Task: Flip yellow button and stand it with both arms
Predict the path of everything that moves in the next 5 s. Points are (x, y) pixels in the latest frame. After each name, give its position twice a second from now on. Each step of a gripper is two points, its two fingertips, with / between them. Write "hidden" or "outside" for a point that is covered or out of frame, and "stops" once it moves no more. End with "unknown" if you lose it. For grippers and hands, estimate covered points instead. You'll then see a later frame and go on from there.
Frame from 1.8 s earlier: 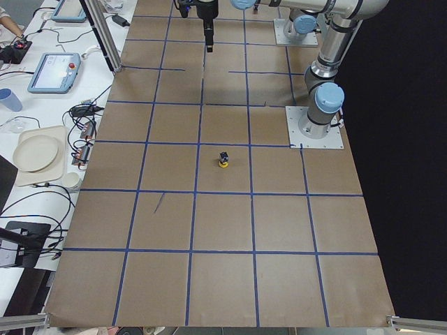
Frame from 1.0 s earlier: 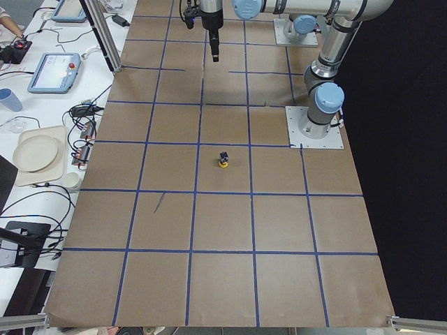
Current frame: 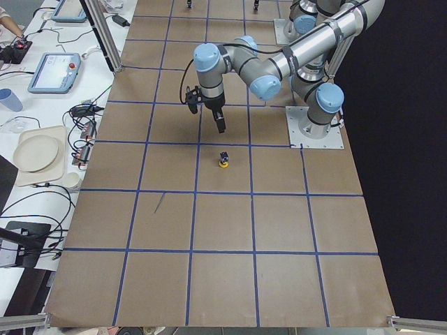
yellow push button with black body: (223, 160) (223, 160) (223, 160) (223, 160) (223, 160) (218, 143) (209, 114) (199, 85) hidden hidden hidden
robot's left gripper: (223, 134)/(217, 119) (232, 159)/(227, 143) (230, 168)/(226, 151) (227, 167)/(223, 150) (227, 167)/(223, 152) (225, 163)/(223, 156) (211, 144)/(210, 136) (200, 85)/(200, 76) (199, 19)/(201, 8) outside outside

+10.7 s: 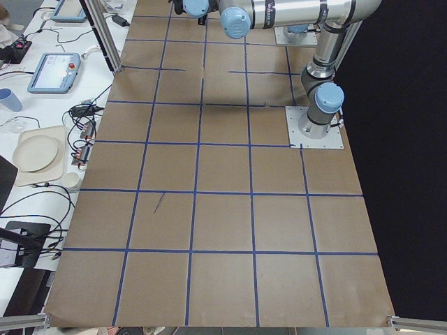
robot's left gripper: (204, 15)/outside (193, 47)/(195, 26) (188, 57)/(192, 41) (209, 49)/(212, 36) (213, 54)/(214, 40) (212, 57)/(213, 44) stops
robot's right gripper: outside outside outside outside outside (219, 1)/outside (219, 6)/(214, 5) (222, 6)/(217, 5) (223, 7)/(218, 6) (223, 8)/(218, 7) (226, 3)/(214, 1)

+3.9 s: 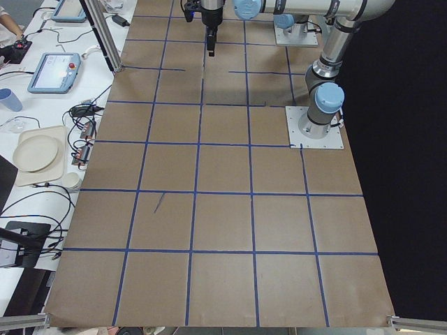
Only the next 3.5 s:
robot's right gripper: (223, 7)/(218, 6) (223, 7)/(218, 7) (225, 6)/(215, 4) outside outside outside outside outside

